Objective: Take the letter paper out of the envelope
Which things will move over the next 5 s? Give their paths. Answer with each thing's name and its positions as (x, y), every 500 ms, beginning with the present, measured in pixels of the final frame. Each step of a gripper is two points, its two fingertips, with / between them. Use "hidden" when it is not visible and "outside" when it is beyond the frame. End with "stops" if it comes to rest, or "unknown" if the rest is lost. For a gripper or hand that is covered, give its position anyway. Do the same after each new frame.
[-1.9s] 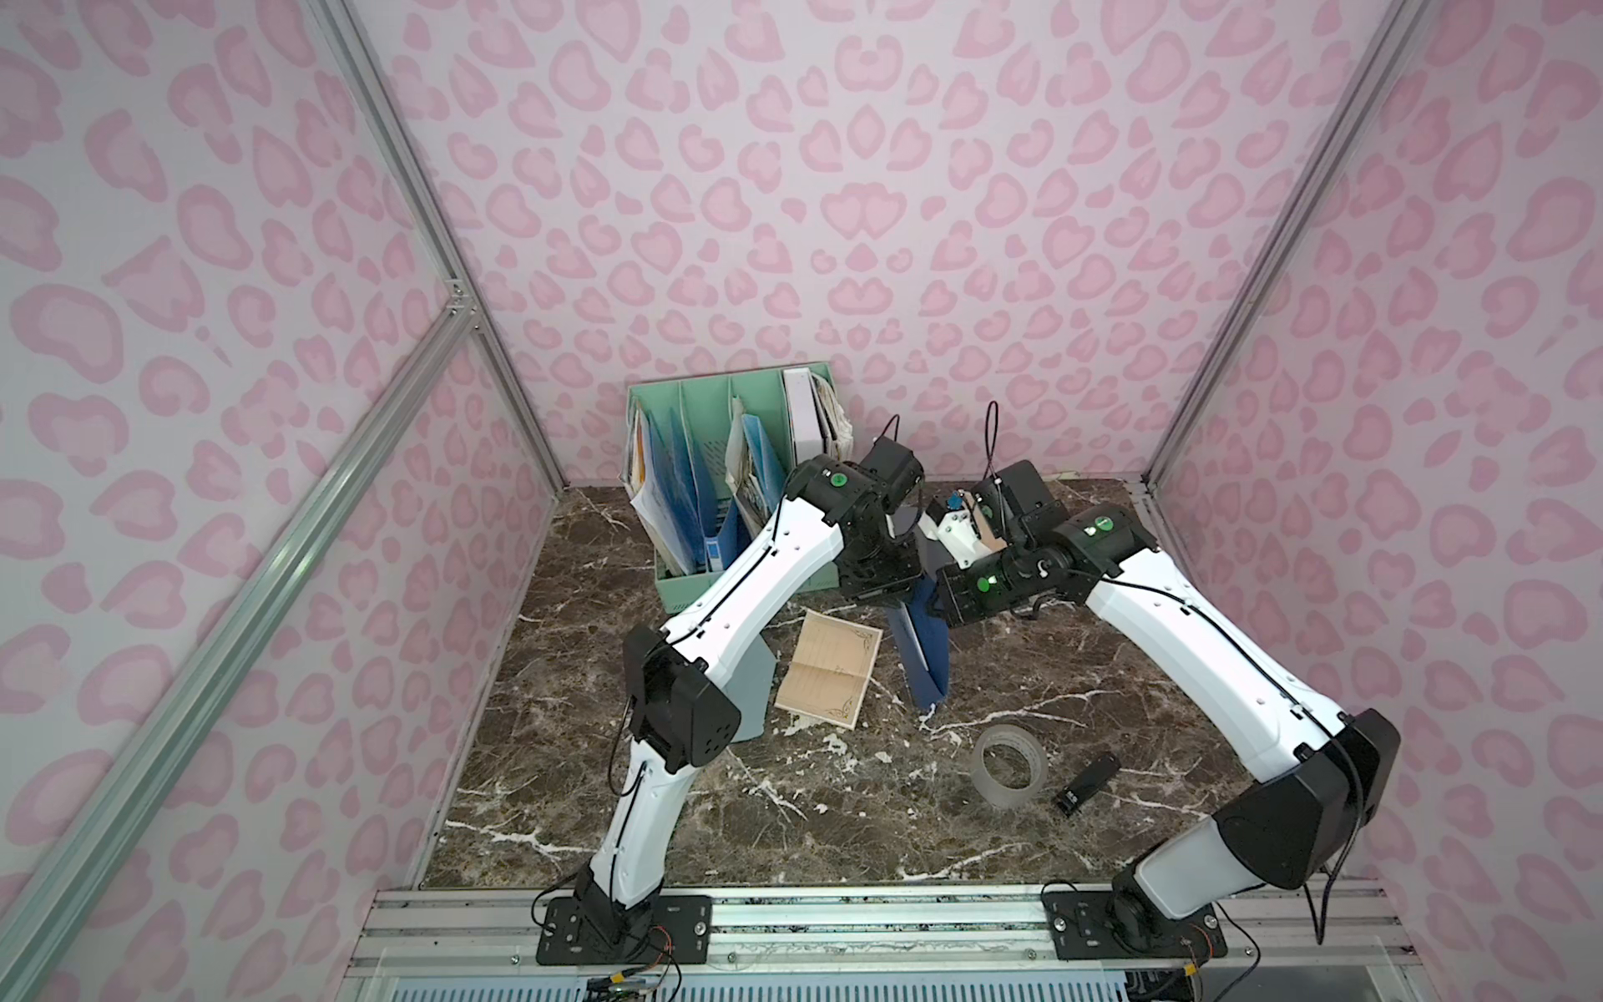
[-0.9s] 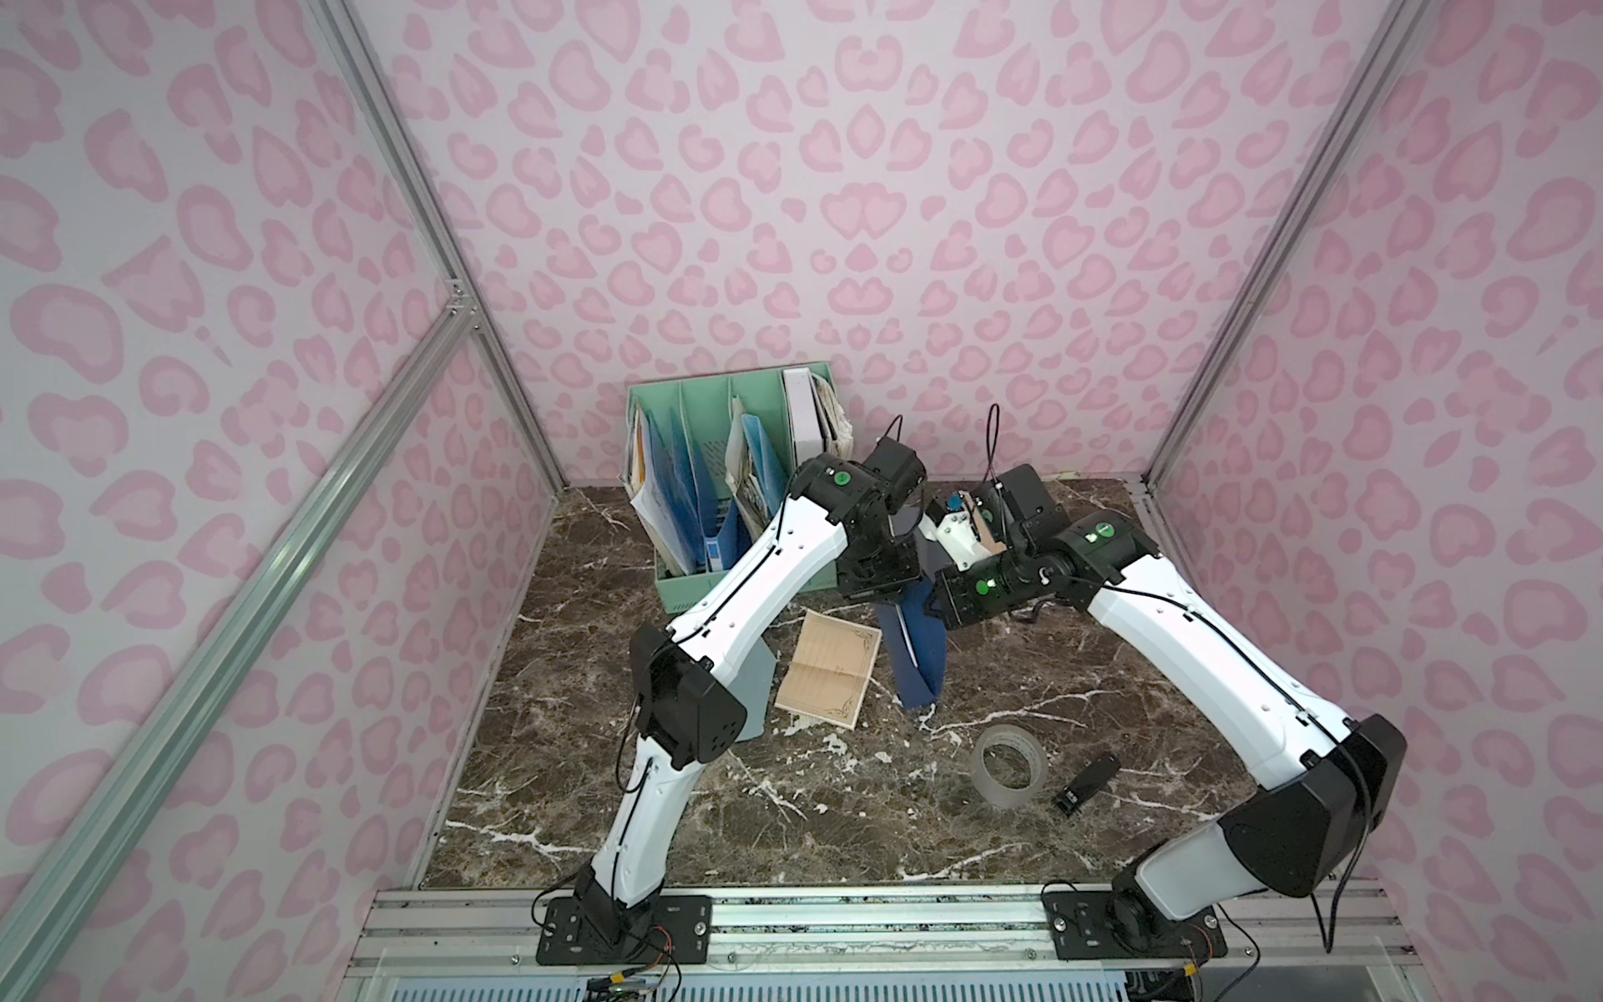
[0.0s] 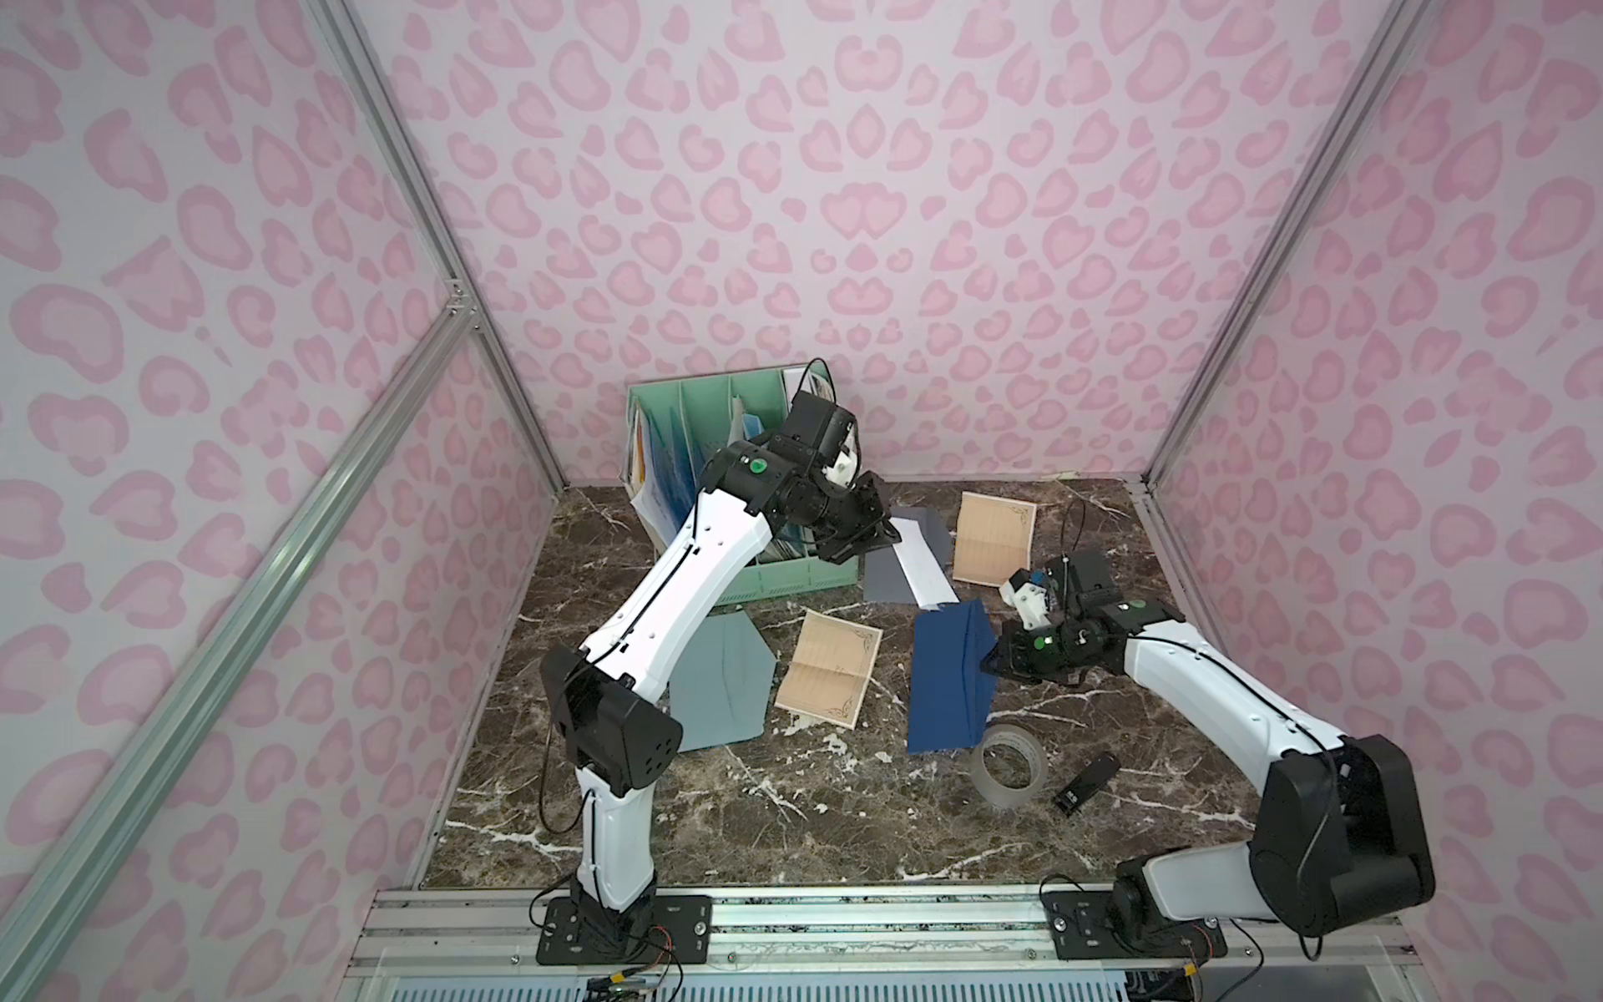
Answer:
white letter paper with blue border: (922, 564) (904, 576) (888, 573) (875, 537) (880, 531) (887, 531) (898, 526) (923, 520) (935, 544) stops
robot's left gripper: (900, 539)/(901, 538) (875, 550)/(876, 549) (857, 546)/(858, 546) (849, 518)/(850, 517) (854, 514)/(855, 513) (861, 515)/(862, 514) (874, 510)/(874, 509) (892, 511)/(893, 510) (836, 535)/(860, 477) (860, 568)/(883, 510) (883, 569)/(896, 536)
robot's right gripper: (981, 667)/(982, 667) (977, 687)/(977, 687) (981, 638)/(1017, 650) (945, 560)/(964, 577) (926, 543)/(935, 560) (921, 539)/(927, 556) (920, 526)/(922, 542) (918, 526)/(918, 527) (942, 558)/(943, 557) (938, 580)/(939, 579) (921, 581)/(921, 580)

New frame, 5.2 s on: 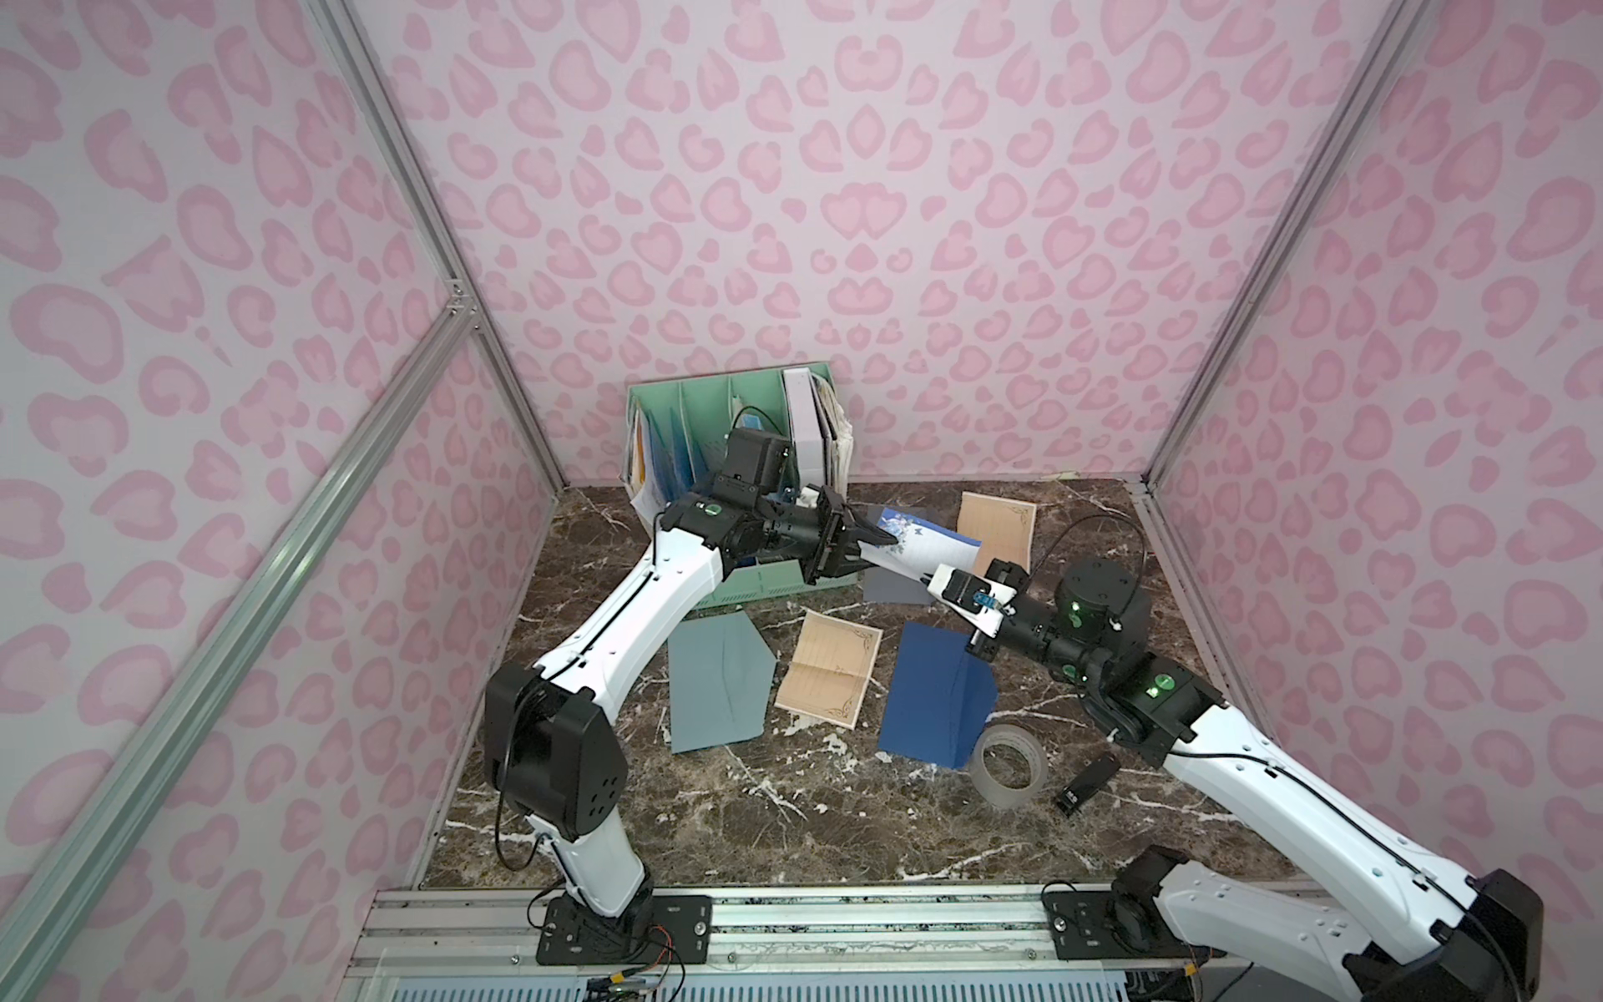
white letter paper with blue border: (919, 546) (907, 566) (898, 533) (890, 485) (917, 465) (931, 472) (955, 478) (1004, 548) (1057, 652) stops
robot's left gripper: (889, 557)/(896, 541) (892, 540)/(893, 538) (881, 494)/(882, 492) (872, 435)/(873, 434) (893, 420)/(893, 419) (908, 428)/(908, 426) (906, 450)/(911, 421) (855, 503)/(884, 463) (831, 566)/(867, 534) (802, 602)/(845, 575) (796, 611)/(839, 585)
robot's right gripper: (923, 580)/(923, 579) (912, 595)/(914, 590) (926, 597)/(964, 550) (970, 524)/(985, 524) (948, 478)/(946, 491) (948, 468)/(945, 473) (964, 470)/(963, 471) (1022, 553)/(1022, 554) (1060, 648)/(1060, 648) (1063, 650)/(1064, 650) (1065, 656)/(1078, 666)

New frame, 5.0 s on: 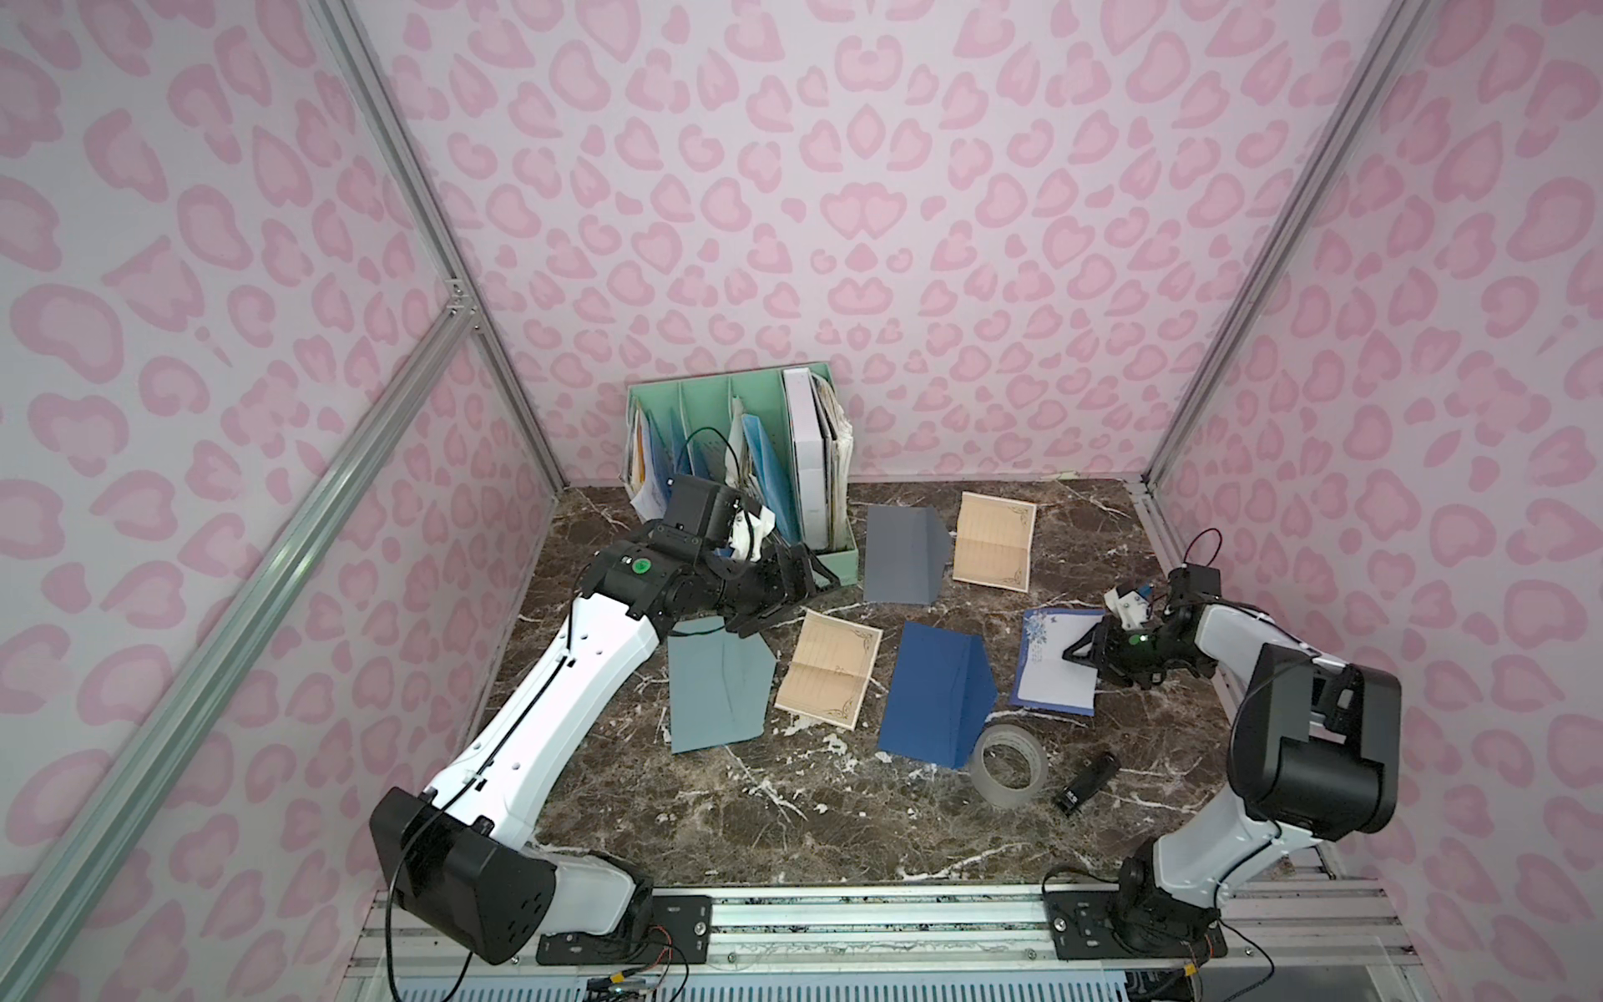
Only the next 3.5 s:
robot's left gripper: (796, 611)/(839, 585) (793, 618)/(836, 592) (790, 617)/(833, 590) (732, 595)/(793, 568) (571, 647)/(648, 621) (572, 656)/(637, 638) (597, 634)/(658, 620) (603, 631)/(664, 617)
robot's right gripper: (1065, 656)/(1077, 665) (1078, 653)/(1100, 667) (1104, 641)/(1132, 656) (1091, 524)/(1156, 546) (1085, 512)/(1156, 527) (1061, 615)/(1127, 619) (1066, 614)/(1130, 619) (1075, 606)/(1142, 613)

